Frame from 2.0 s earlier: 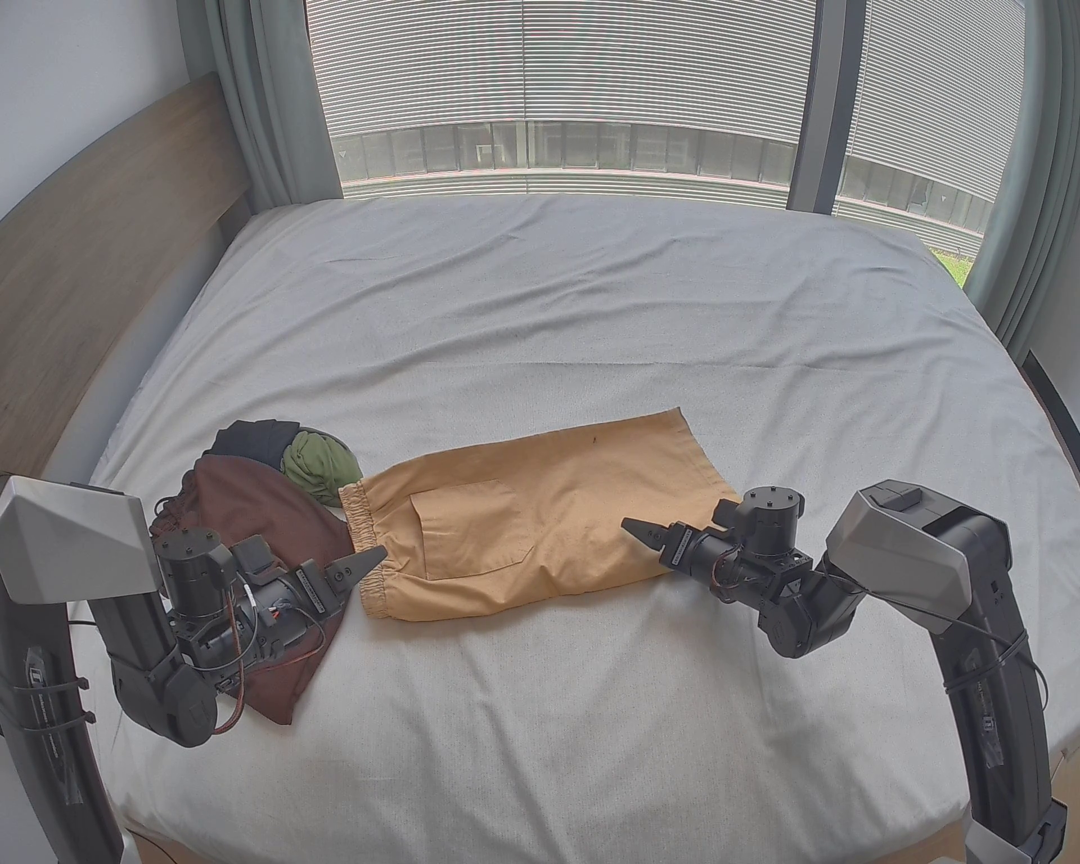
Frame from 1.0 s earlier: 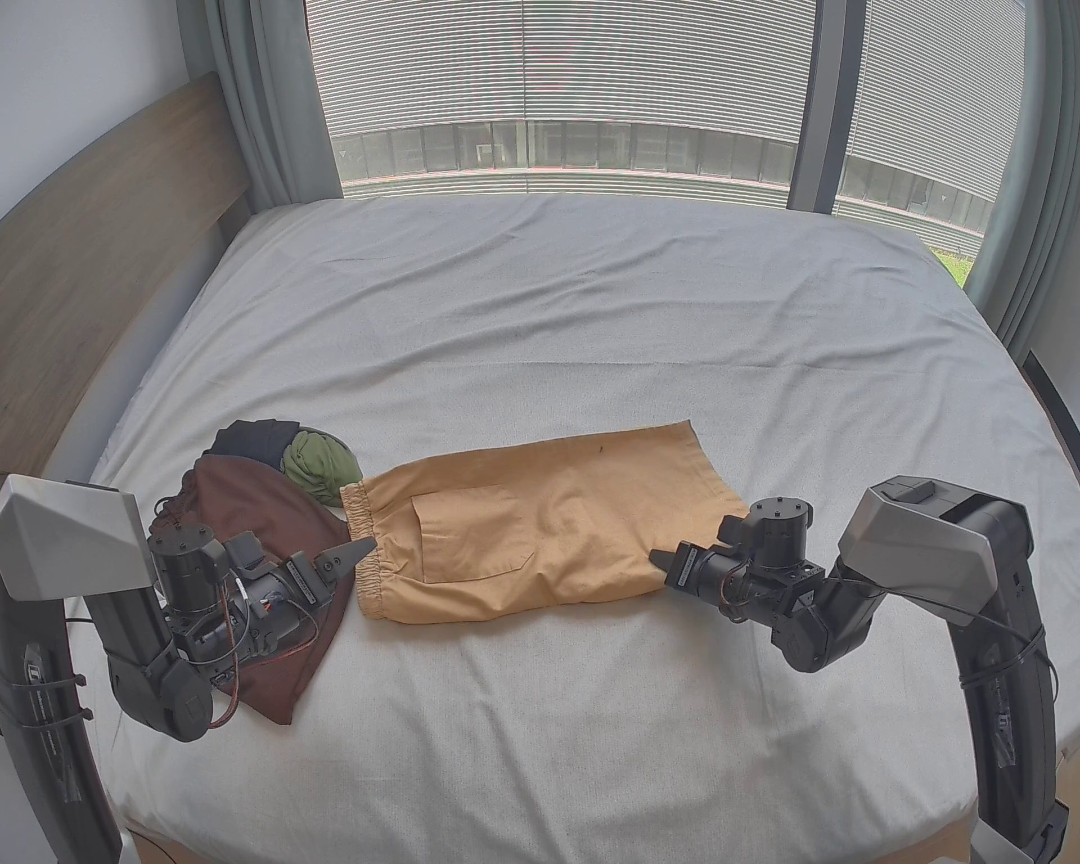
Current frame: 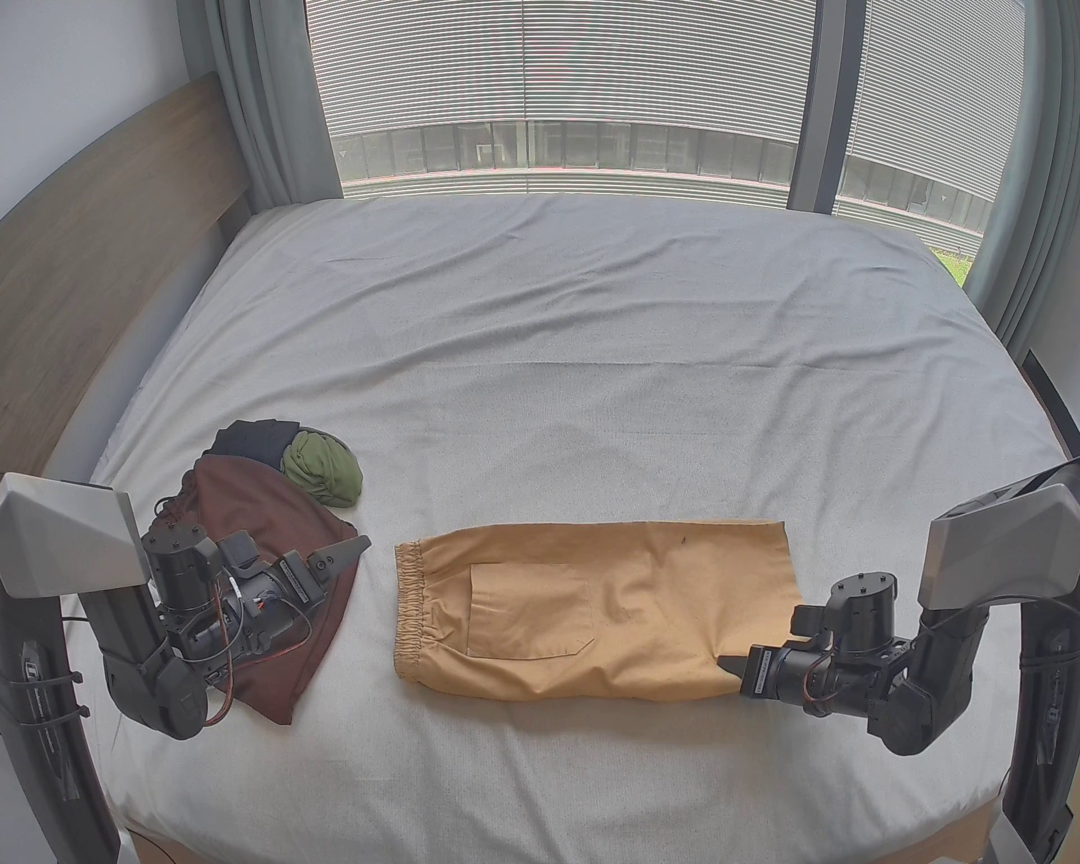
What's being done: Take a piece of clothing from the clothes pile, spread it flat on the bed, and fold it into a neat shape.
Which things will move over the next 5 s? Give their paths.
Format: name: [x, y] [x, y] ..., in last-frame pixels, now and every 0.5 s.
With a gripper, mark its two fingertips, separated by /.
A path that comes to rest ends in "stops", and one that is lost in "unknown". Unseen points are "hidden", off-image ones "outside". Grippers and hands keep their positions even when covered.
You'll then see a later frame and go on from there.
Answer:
tan shorts: [604, 611] [620, 631] stops
robot's left gripper: [325, 572]/[365, 541] [326, 572]/[366, 541] [345, 591]/[386, 562] [365, 610]/[408, 584] [374, 632]/[421, 611] [405, 642]/[409, 640] [401, 651]/[415, 644] [386, 654]/[435, 632] [400, 645]/[448, 624] [414, 642]/[463, 621] [429, 639]/[478, 617]
robot's right gripper: [721, 656]/[724, 657] [733, 687]/[737, 687] [707, 736]/[764, 732] [684, 707]/[740, 694] [653, 620]/[700, 608] [698, 569]/[740, 565] stops

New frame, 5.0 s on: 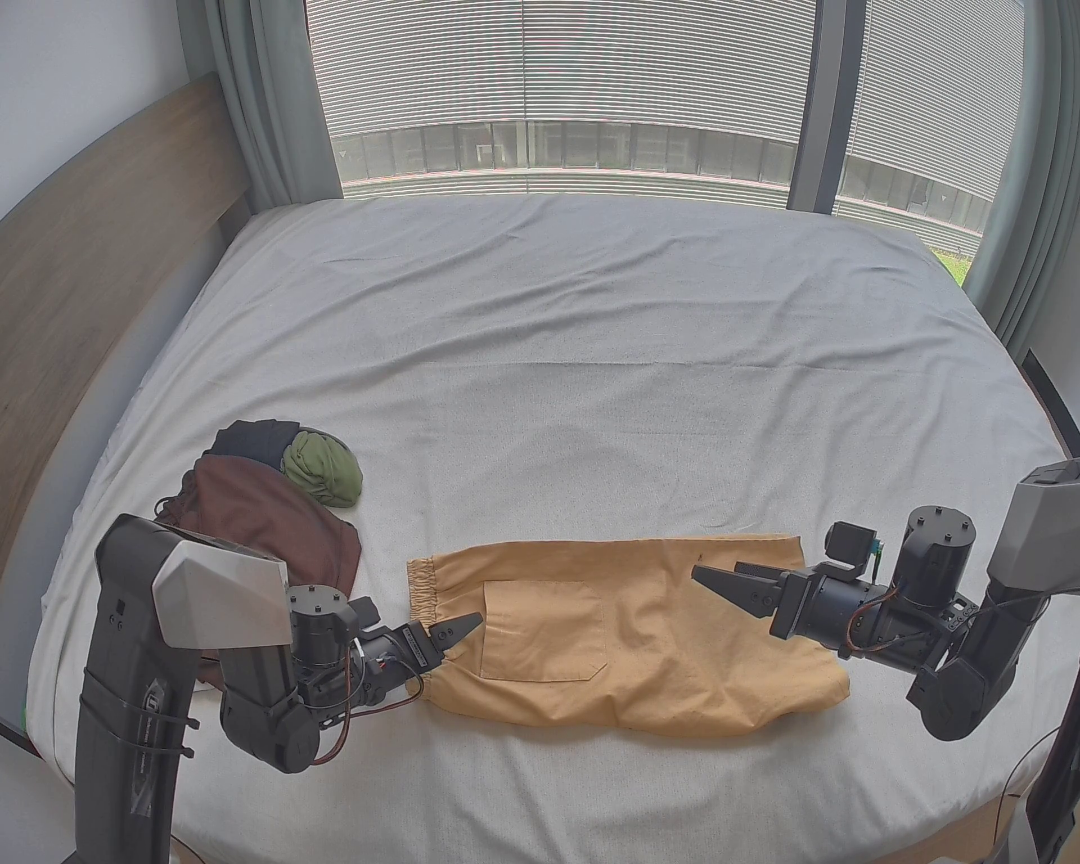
tan shorts: [623, 636] [624, 636] [619, 633] [566, 633] [530, 632] [529, 632] [550, 629] [578, 626] [599, 623] [615, 623] [628, 628]
robot's left gripper: [429, 639]/[478, 617] [439, 638]/[485, 614] [445, 617]/[450, 614] [388, 610]/[393, 607] [341, 607]/[345, 603] [342, 605]/[346, 601] [406, 594]/[411, 591] [472, 574]/[477, 571] [532, 565]/[538, 561] [565, 550]/[571, 547] [625, 565]/[631, 561]
robot's right gripper: [698, 566]/[740, 562] [698, 566]/[739, 562] [699, 567]/[741, 563] [698, 569]/[740, 565] [696, 572]/[738, 568] [696, 573]/[738, 569] [701, 561]/[743, 558] [707, 553]/[748, 551] [712, 543]/[753, 543] [723, 532]/[762, 533] [744, 505]/[780, 513]

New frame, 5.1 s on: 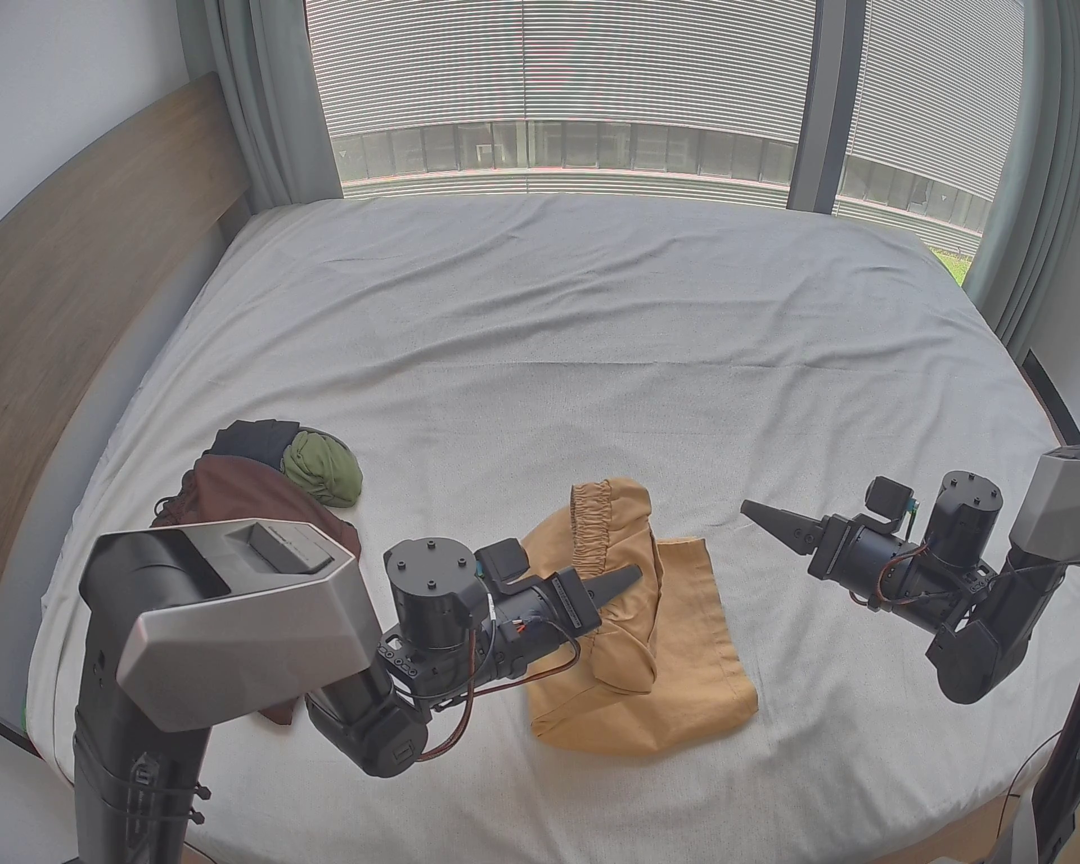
robot's left gripper: [629, 572]/[636, 569] [654, 596]/[660, 592] [634, 600]/[686, 575] [585, 605]/[639, 583] [447, 601]/[495, 584] [369, 615]/[426, 647] [355, 637]/[413, 674] [367, 656]/[424, 694] stops
robot's right gripper: [747, 502]/[783, 511] [750, 496]/[786, 506] [750, 497]/[786, 506] [748, 503]/[784, 512] [728, 533]/[767, 538] [725, 591]/[767, 593] [737, 661]/[787, 662] [707, 677]/[756, 685] [683, 668]/[730, 681] [674, 667]/[722, 680] [670, 666]/[711, 677]

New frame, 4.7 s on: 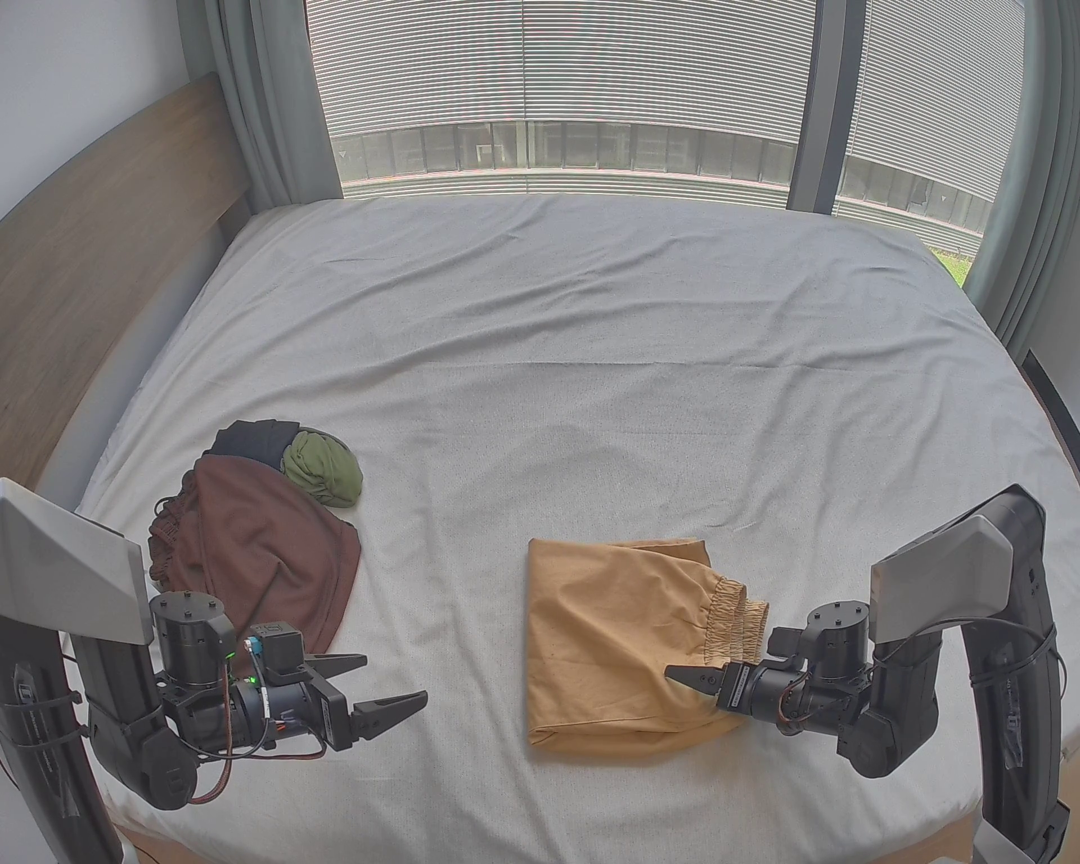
tan shorts: [640, 648] [636, 648] [626, 645] [614, 615] [600, 575] [583, 501] [573, 454] [568, 439] [570, 458] [577, 484] [585, 493]
robot's left gripper: [366, 658]/[423, 696] [363, 656]/[421, 694] [357, 652]/[414, 688] [350, 648]/[408, 684] [351, 651]/[408, 687] [352, 653]/[409, 689] [352, 654]/[409, 690] [350, 656]/[407, 692] [346, 656]/[402, 691] stops
robot's right gripper: [669, 666]/[716, 679] [686, 672]/[696, 675] [671, 657]/[682, 660] [651, 600]/[662, 602] [625, 535]/[636, 537] [608, 454]/[619, 457] [596, 403]/[607, 408] [588, 390]/[599, 395] [567, 390]/[579, 393] [617, 467]/[628, 469] [628, 496]/[640, 497]

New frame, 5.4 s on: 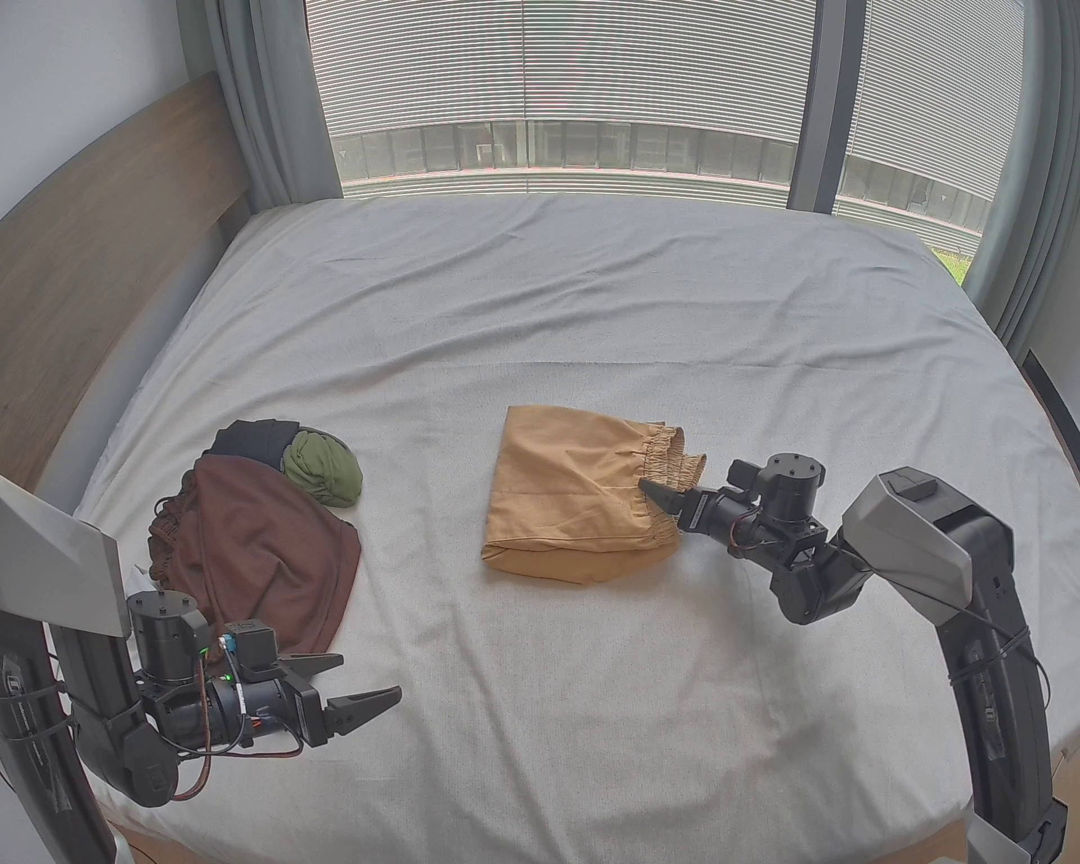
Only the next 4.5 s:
robot's left gripper: [342, 658]/[397, 692] [341, 655]/[395, 689] [338, 654]/[392, 688] [336, 654]/[391, 687] [336, 638]/[390, 670] [334, 568]/[387, 617] [262, 579]/[328, 655] [160, 653]/[225, 753] [103, 737]/[178, 822] [45, 715]/[116, 761]
robot's right gripper: [643, 479]/[689, 486] [664, 390]/[713, 401] [598, 433]/[650, 438] [609, 500]/[660, 503] [619, 476]/[671, 480] [736, 411]/[793, 411] [958, 488]/[994, 462] [1052, 645]/outside [1055, 679]/outside [1048, 691]/outside

